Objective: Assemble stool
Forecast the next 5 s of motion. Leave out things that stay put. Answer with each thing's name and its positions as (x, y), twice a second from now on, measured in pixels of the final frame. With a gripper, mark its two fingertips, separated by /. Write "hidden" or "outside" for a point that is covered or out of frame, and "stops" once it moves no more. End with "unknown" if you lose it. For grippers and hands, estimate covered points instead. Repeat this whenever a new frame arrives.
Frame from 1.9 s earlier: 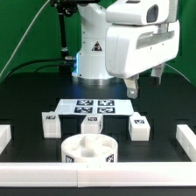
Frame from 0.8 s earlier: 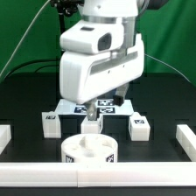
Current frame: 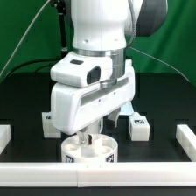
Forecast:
white round stool seat: (89, 152) (90, 151) (93, 148) (93, 148) (94, 147) (92, 147) (92, 147) (92, 147) (93, 147) (122, 152) (142, 154)
gripper: (87, 143)/(108, 130) (89, 144)/(108, 131) (98, 138)/(100, 137) (99, 137)/(99, 137) (95, 140)/(104, 134) (91, 145)/(110, 132) (92, 145)/(111, 132) (97, 142)/(106, 135) (98, 142)/(107, 136) (126, 150)/(134, 142) (153, 150)/(159, 143)

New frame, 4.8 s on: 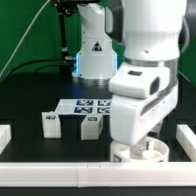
white round stool seat: (140, 155) (147, 154) (150, 154) (152, 154) (153, 154) stops
gripper: (144, 150)/(151, 143) (164, 152)/(170, 144) (174, 158)/(178, 150) (171, 161)/(179, 148) (168, 163)/(179, 147) (173, 151)/(183, 135) (176, 132)/(186, 119) (156, 118)/(176, 109) (149, 119)/(177, 112) (141, 116)/(176, 115) (130, 119)/(164, 118)

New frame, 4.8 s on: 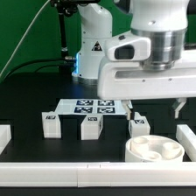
white tagged stool leg: (139, 127) (139, 127) (139, 127) (139, 127) (140, 127) (140, 127) (141, 112) (146, 101) (162, 89) (164, 102) (173, 105)
gripper: (137, 119)/(171, 117) (131, 120)/(165, 119) (126, 120)/(158, 119) (126, 125)/(158, 124) (129, 129)/(155, 128) (134, 129)/(150, 128) (134, 115)/(150, 114) (137, 102)/(154, 100) (155, 81)/(174, 79) (156, 94)/(176, 92) (159, 97)/(179, 95)

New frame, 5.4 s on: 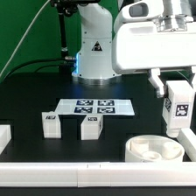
white tagged stool leg: (178, 107) (176, 110) (178, 113) (176, 119) (175, 124) (175, 125) (172, 125) (170, 125) stops
gripper: (166, 97)/(185, 95) (166, 99)/(185, 98) (168, 101)/(186, 100) (167, 108)/(185, 107) (165, 114)/(183, 113) (165, 115)/(183, 113) (157, 115)/(191, 113) (157, 115)/(191, 113) (145, 113)/(181, 110) (147, 116)/(183, 112) (150, 120)/(187, 115)

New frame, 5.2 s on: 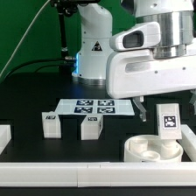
white round stool seat: (153, 153) (153, 153) (151, 153) (151, 154) (154, 154) (157, 153) (160, 152) (162, 153) (165, 153) stops
white tagged stool leg: (169, 125) (169, 125) (166, 124) (167, 125) (172, 126) (178, 129) (181, 131) (184, 133) (187, 136) stops
gripper: (150, 120)/(187, 115) (145, 125)/(182, 120) (149, 126)/(180, 122) (156, 125)/(175, 123) (162, 126)/(181, 127) (168, 128)/(181, 130) (171, 129)/(177, 134) (180, 130)/(177, 137) (188, 133)/(178, 140) (193, 129)/(174, 144) (189, 95)/(192, 108)

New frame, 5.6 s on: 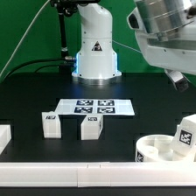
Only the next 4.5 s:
white tagged stool leg: (187, 137) (187, 137) (187, 137) (187, 137) (187, 137) (187, 137) (187, 138) (185, 138) (182, 138) (182, 138)
gripper: (184, 91)/outside (180, 98)/outside (177, 104)/outside (177, 109)/outside (175, 127)/outside (175, 136)/outside (179, 131)/outside (175, 130)/outside (177, 128)/(194, 135) (182, 127)/(193, 135)

